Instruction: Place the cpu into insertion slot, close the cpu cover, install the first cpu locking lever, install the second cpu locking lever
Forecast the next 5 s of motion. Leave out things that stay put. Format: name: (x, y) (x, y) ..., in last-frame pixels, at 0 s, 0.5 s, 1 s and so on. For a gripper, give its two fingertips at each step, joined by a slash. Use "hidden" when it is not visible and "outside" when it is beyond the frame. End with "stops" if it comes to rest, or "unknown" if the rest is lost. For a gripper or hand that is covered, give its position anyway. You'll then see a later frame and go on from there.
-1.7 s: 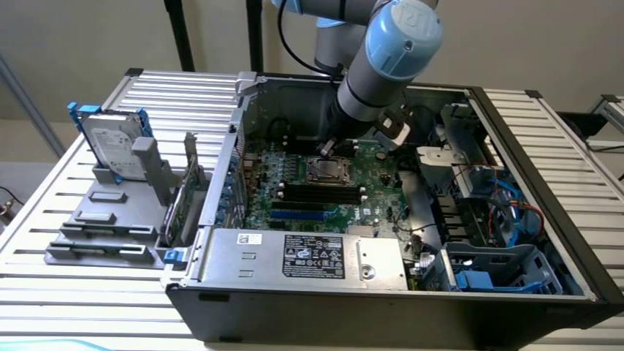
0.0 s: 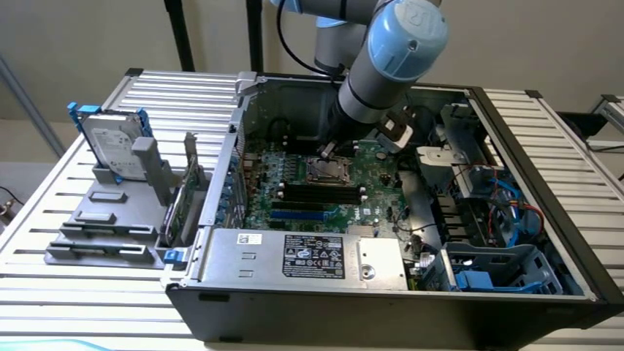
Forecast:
gripper: (328, 156)/(328, 156) (328, 159)/(329, 159) (329, 162)/(329, 162) (329, 164)/(329, 164) (326, 166)/(327, 165) (324, 167)/(324, 167) (321, 169)/(321, 169) (315, 169)/(315, 169) (314, 169)/(315, 169) (313, 171)/(313, 170) (309, 173)/(309, 172)

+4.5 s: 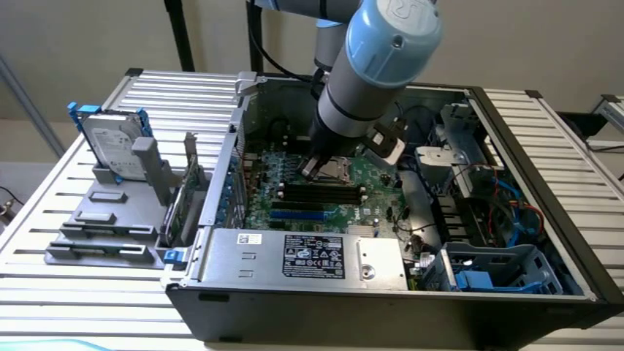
gripper: (313, 171)/(313, 170) (309, 173)/(309, 172) (307, 175)/(307, 175) (303, 176)/(304, 176) (302, 175)/(302, 175) (302, 175)/(302, 175) (303, 177)/(303, 177) stops

